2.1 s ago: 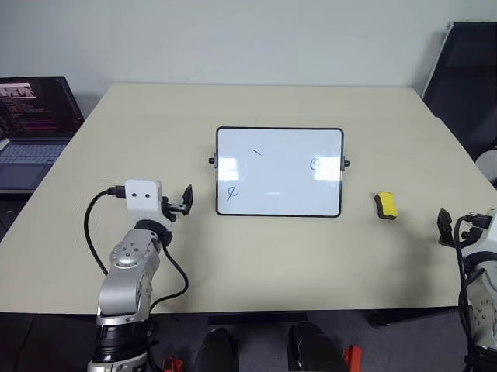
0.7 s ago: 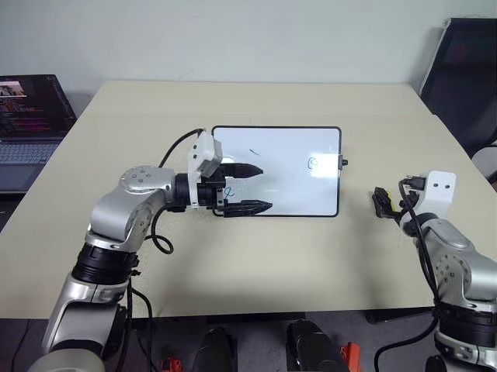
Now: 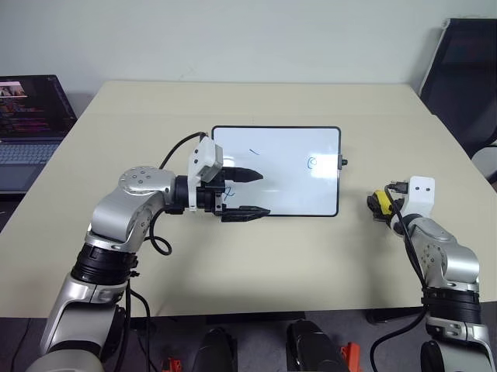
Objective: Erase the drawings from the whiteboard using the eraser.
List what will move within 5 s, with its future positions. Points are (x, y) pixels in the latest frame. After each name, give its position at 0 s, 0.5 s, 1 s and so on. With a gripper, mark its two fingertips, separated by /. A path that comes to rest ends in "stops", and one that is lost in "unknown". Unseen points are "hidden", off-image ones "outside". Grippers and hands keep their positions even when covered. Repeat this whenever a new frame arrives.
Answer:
yellow and black eraser: (384, 205) (384, 205) (375, 202) (340, 185) (330, 176) (321, 167) (323, 169) (320, 182) (317, 192) (304, 179) (269, 151)
left gripper: (263, 177)/(270, 212) (256, 179)/(266, 213) (241, 183)/(254, 215) (241, 177)/(256, 208) (246, 173)/(261, 204) (252, 169)/(266, 201) (231, 174)/(250, 201) (204, 180)/(228, 200) (183, 184)/(210, 199) (182, 175)/(210, 190) (189, 161)/(218, 177)
right gripper: (368, 197)/(403, 195) (372, 196)/(391, 193) (362, 194)/(382, 192) (326, 180)/(345, 175) (318, 175)/(334, 167) (310, 169)/(324, 158) (309, 168)/(324, 160) (304, 179)/(321, 172) (299, 187)/(317, 181) (287, 176)/(305, 168) (254, 151)/(270, 140)

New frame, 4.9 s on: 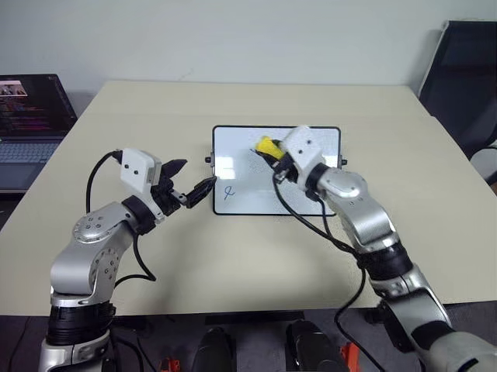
yellow and black eraser: (271, 150) (261, 151) (262, 143) (256, 156) (276, 153) (281, 173) (288, 198) (293, 220) (275, 208) (251, 185) (239, 195)
left gripper: (187, 160)/(217, 177) (196, 161)/(224, 179) (201, 161)/(228, 179) (203, 162)/(230, 180) (204, 161)/(231, 180) (197, 173)/(223, 191) (189, 187)/(213, 206) (182, 199)/(206, 218) (178, 209)/(202, 228) (183, 209)/(206, 229) (186, 205)/(210, 226)
right gripper: (256, 150)/(272, 139) (249, 154)/(263, 143) (252, 146)/(265, 134) (245, 160)/(258, 148) (264, 158)/(275, 145) (267, 177)/(279, 164) (271, 200)/(286, 189) (273, 222)/(290, 211) (257, 211)/(271, 199) (238, 189)/(248, 176) (228, 200)/(235, 184)

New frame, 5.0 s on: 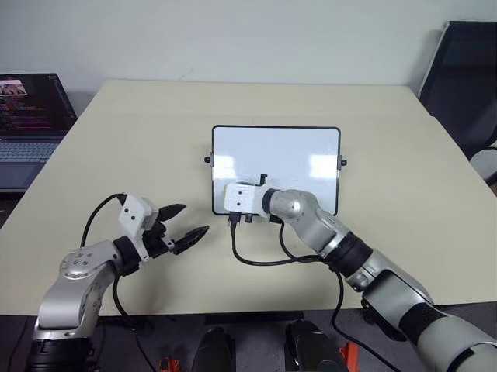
yellow and black eraser: (239, 195) (234, 193) (236, 198) (242, 190) (259, 185) (309, 182) (362, 192) (382, 208) (384, 206) (386, 207) (388, 209)
left gripper: (186, 205)/(210, 226) (190, 204)/(214, 226) (192, 204)/(215, 224) (192, 203)/(215, 224) (198, 201)/(220, 223) (232, 186)/(248, 215) (279, 182)/(288, 217) (322, 198)/(325, 236) (323, 202)/(326, 239) (248, 175)/(270, 198) (174, 189)/(208, 194)
right gripper: (228, 200)/(235, 184) (223, 199)/(226, 183) (226, 205)/(227, 190) (231, 196)/(233, 182) (247, 190)/(250, 176) (295, 182)/(309, 173) (349, 188)/(368, 184) (370, 202)/(389, 197) (369, 199)/(399, 195) (367, 183)/(405, 181) (373, 213)/(409, 214)

